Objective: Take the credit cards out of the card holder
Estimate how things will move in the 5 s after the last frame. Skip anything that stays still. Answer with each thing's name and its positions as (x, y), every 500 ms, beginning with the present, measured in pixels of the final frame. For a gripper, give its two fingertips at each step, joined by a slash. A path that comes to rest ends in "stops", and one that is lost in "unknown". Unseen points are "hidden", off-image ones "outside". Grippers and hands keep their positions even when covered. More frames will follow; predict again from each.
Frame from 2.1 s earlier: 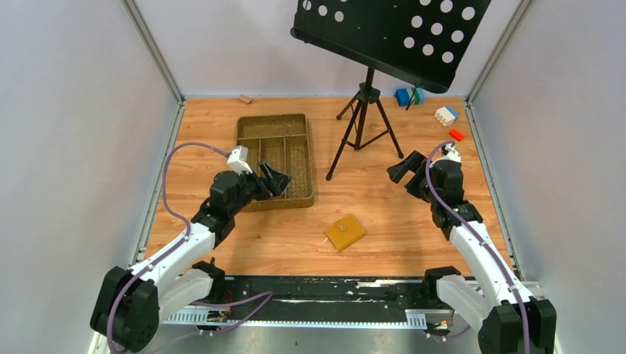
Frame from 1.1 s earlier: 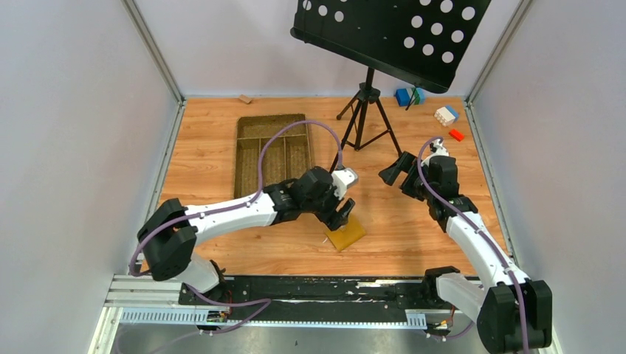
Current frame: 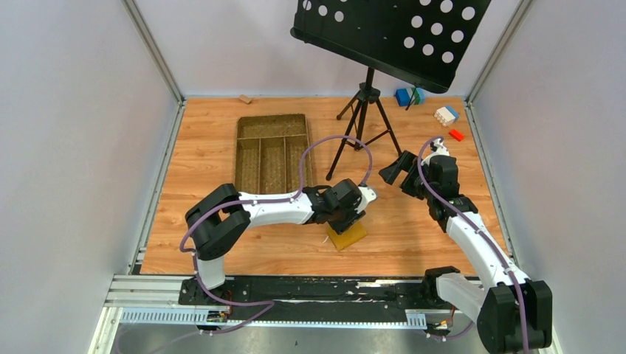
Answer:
yellow card holder: (346, 232) (341, 223) (327, 214) (322, 209) (324, 206) (332, 198) (333, 199) (331, 201) (332, 200) (334, 196) (336, 193)
robot's left gripper: (341, 220)/(348, 228) (340, 217)/(340, 217) (324, 208)/(324, 208) (319, 202)/(319, 202) (320, 201)/(320, 201) (316, 197)/(317, 197) (315, 198)/(328, 204) (317, 197)/(329, 202) (325, 197)/(325, 198) (322, 195)/(322, 195) (316, 195)/(318, 196)
robot's right gripper: (381, 172)/(401, 181) (380, 172)/(400, 181) (353, 188)/(373, 191) (329, 205)/(344, 207) (330, 207)/(330, 207) (341, 198)/(342, 198) (339, 200)/(339, 200) (335, 204)/(336, 204) (335, 202)/(335, 202) (339, 198)/(339, 198) (341, 197)/(341, 197)

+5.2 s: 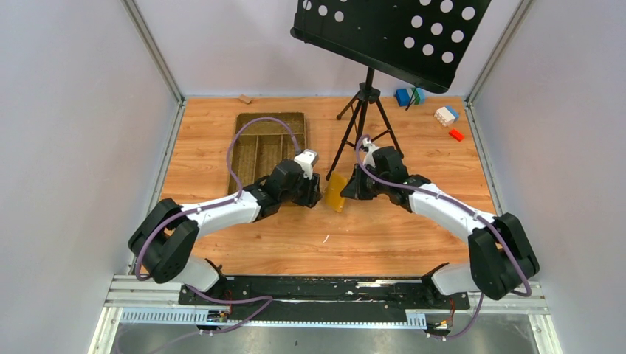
yellow card holder: (336, 192) (334, 196) (332, 200) (331, 203) (333, 203) (333, 203) (332, 203) stops
robot's left gripper: (311, 192)/(322, 197) (313, 190)/(325, 195) (317, 195)/(317, 195) (320, 199)/(320, 199) (325, 195)/(325, 195) (325, 194)/(325, 194) (318, 196)/(318, 196) (316, 195)/(316, 195) (322, 193)/(322, 193) (308, 191)/(308, 191) (306, 189)/(307, 189)
robot's right gripper: (343, 194)/(343, 194) (339, 193)/(340, 193) (337, 200)/(337, 200) (339, 196)/(358, 197) (340, 197)/(357, 198) (334, 196)/(352, 196) (343, 198)/(346, 198) (338, 198)/(357, 199) (330, 199)/(347, 199) (333, 203)/(345, 203) (332, 204)/(340, 204)

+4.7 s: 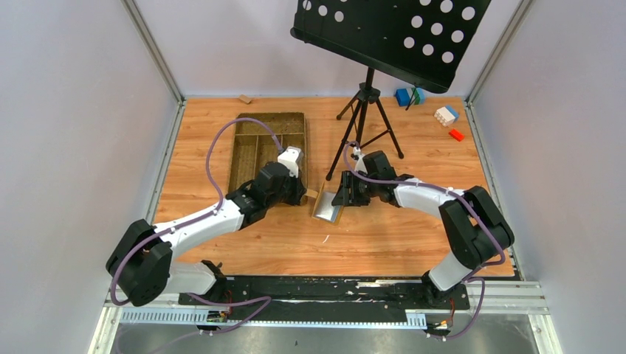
robot's left gripper: (305, 190)/(306, 190) (302, 190)/(312, 193) (304, 192)/(322, 198) (312, 195)/(327, 202) (319, 201)/(321, 202) (324, 202)/(324, 202) (326, 204)/(328, 204) (321, 207)/(330, 209) (325, 209)/(325, 209) (320, 205)/(320, 205) (317, 195)/(317, 195)
robot's right gripper: (333, 203)/(342, 204) (330, 203)/(333, 203) (327, 203)/(327, 203) (323, 200)/(323, 200) (324, 199)/(324, 199) (336, 197)/(336, 197) (338, 195)/(345, 195) (332, 201)/(335, 200) (342, 193)/(344, 193) (345, 187)/(370, 188) (336, 190)/(357, 188)

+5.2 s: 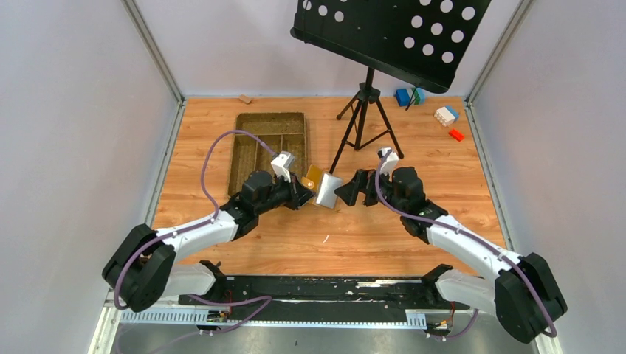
robot's left gripper: (315, 193)/(315, 193) (313, 187)/(313, 187) (318, 187)/(318, 187) (317, 187)/(317, 187) (318, 189)/(318, 189) (319, 191)/(320, 192) (317, 192)/(329, 198) (323, 196)/(327, 198) stops
robot's right gripper: (336, 190)/(355, 186) (336, 196)/(352, 188) (335, 197)/(349, 188) (337, 194)/(342, 188) (337, 195)/(339, 192) (336, 196)/(336, 195) (334, 197)/(335, 197) (334, 197)/(336, 195) stops

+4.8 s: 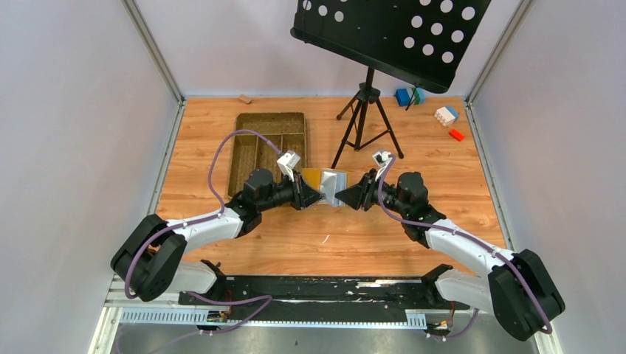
yellow card holder: (325, 186) (323, 186) (323, 187) (325, 187) (326, 186) (329, 177) (332, 175) (333, 179) (333, 178) (331, 180) (329, 181)
robot's left gripper: (323, 195)/(325, 195) (322, 194)/(323, 194) (321, 193)/(324, 195) (307, 185)/(321, 190) (304, 190)/(323, 198) (292, 185)/(314, 188) (292, 182)/(315, 185) (302, 183)/(322, 190) (307, 189)/(327, 197) (319, 191)/(336, 203) (318, 188)/(335, 200)
robot's right gripper: (335, 194)/(338, 192) (336, 194)/(338, 192) (337, 193)/(338, 193) (340, 194)/(341, 194) (340, 193)/(341, 193) (344, 190)/(345, 190) (345, 181)/(346, 181) (347, 185)/(348, 185) (346, 184)/(347, 184) (343, 185)/(344, 185) (341, 187)/(342, 187)

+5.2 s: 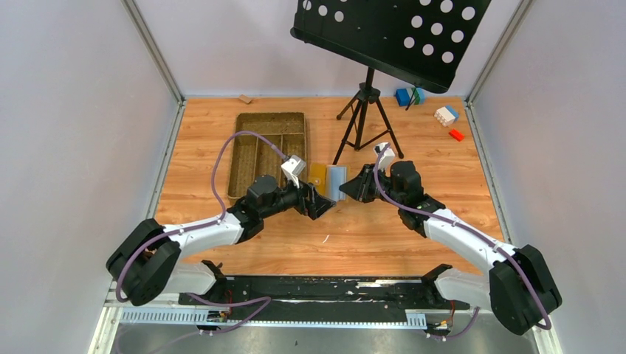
robot's left gripper: (319, 191)/(336, 203) (319, 191)/(337, 201) (320, 195)/(334, 201) (322, 198)/(327, 200) (323, 197)/(326, 198) (314, 190)/(324, 193) (290, 184)/(311, 185) (298, 187)/(318, 191) (314, 186)/(332, 196) (314, 188)/(334, 197) (296, 186)/(317, 188)
robot's right gripper: (340, 187)/(341, 187) (337, 189)/(338, 189) (334, 191)/(335, 191) (334, 191)/(335, 190) (333, 193)/(335, 192) (335, 192)/(336, 191) (339, 190)/(340, 189) (339, 189)/(340, 189) (330, 194)/(331, 194) stops

